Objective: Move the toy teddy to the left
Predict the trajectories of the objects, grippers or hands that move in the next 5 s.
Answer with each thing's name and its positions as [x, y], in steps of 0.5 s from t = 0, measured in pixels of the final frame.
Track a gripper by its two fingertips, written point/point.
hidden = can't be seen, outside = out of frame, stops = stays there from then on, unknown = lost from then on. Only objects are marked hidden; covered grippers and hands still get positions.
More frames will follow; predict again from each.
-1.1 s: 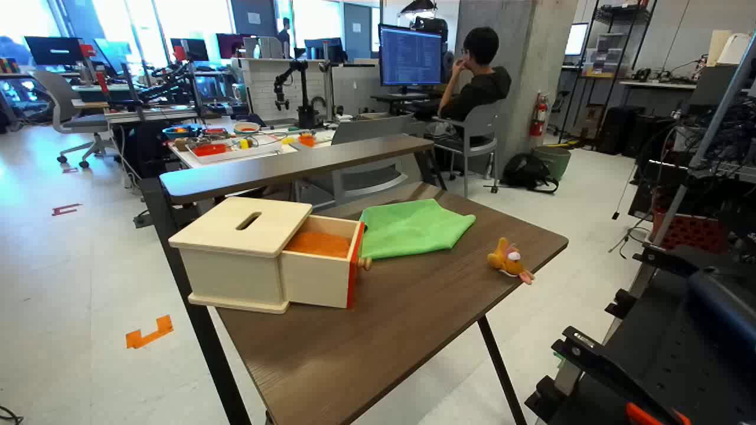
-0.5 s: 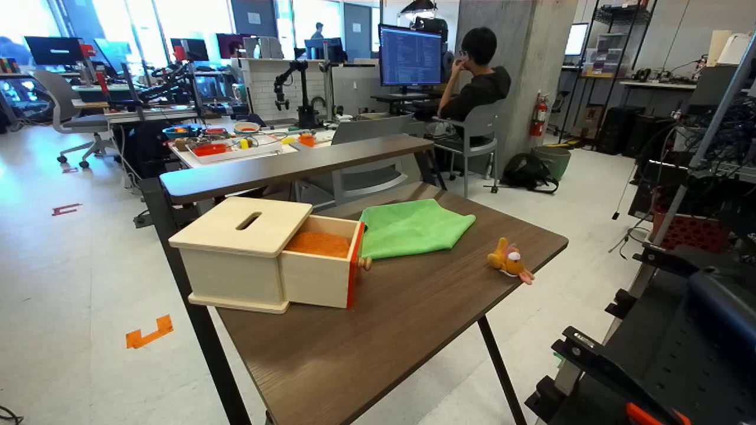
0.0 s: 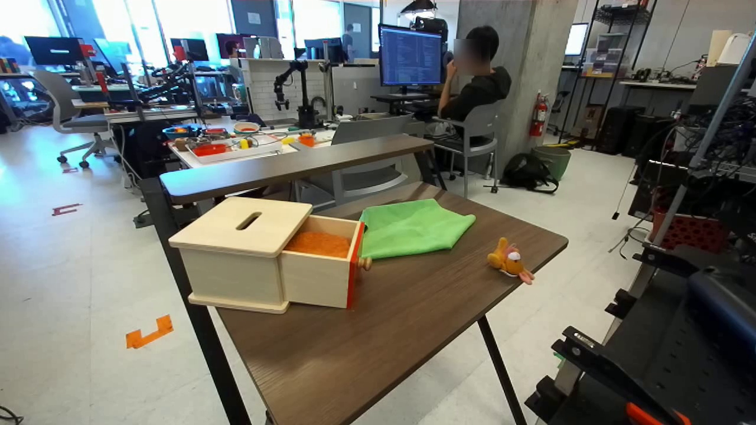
orange plush teddy toy: [509, 261] [509, 261] [509, 261] [509, 261] [509, 261] [509, 261] [506, 260] [500, 258] [474, 260] [416, 268] [372, 310]
gripper: outside [669, 110]/[641, 117] [596, 188]/[559, 199] [585, 199]/[548, 210] [556, 220]/[518, 230] [521, 247]/[484, 258] [504, 261]/[479, 269] [489, 267]/[483, 269] [465, 252]/[460, 253] [398, 267]/[392, 268] [352, 308]/[345, 310]

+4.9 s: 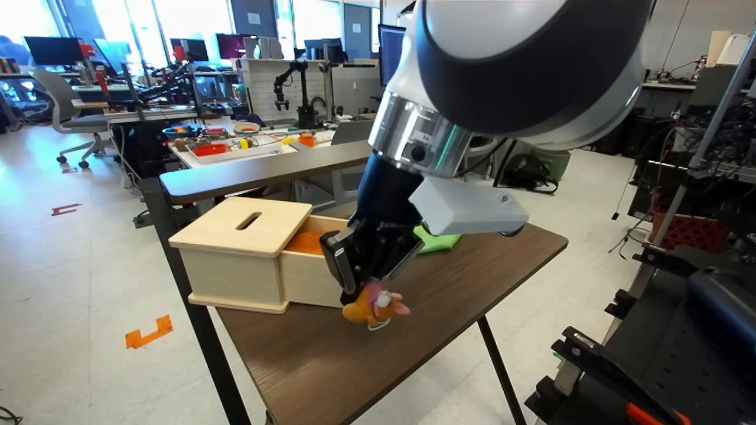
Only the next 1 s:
orange plush teddy toy: [373, 305] [363, 342] [354, 355]
gripper: [356, 301]/[349, 303] [348, 337]/[332, 344] [365, 316]/[319, 335]

